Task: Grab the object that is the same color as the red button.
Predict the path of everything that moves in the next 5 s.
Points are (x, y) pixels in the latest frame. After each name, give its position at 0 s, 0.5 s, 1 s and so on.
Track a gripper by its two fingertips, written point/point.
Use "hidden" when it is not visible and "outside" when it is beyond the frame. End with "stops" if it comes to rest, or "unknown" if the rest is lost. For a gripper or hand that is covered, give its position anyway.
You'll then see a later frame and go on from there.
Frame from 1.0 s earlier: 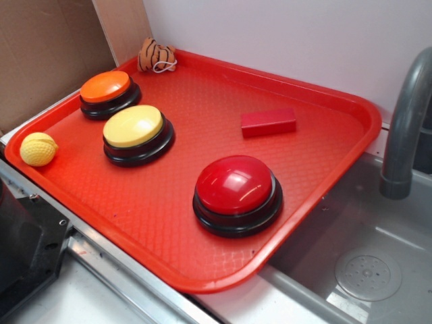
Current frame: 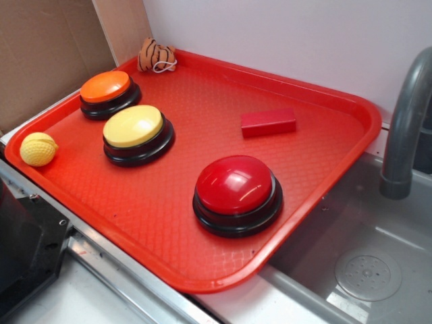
red rectangular block: (269, 123) (269, 123) (269, 123) (269, 123) (269, 123) (269, 123) (269, 123) (269, 123) (269, 123) (215, 56) (183, 16)
robot's right gripper: outside outside (274, 10)/(267, 30) (267, 72)/(253, 98) (262, 96)/(267, 122) (248, 93)/(262, 114) (263, 111)/(267, 135) (262, 127)/(263, 153) (259, 136)/(262, 158) (219, 94)/(229, 110) outside

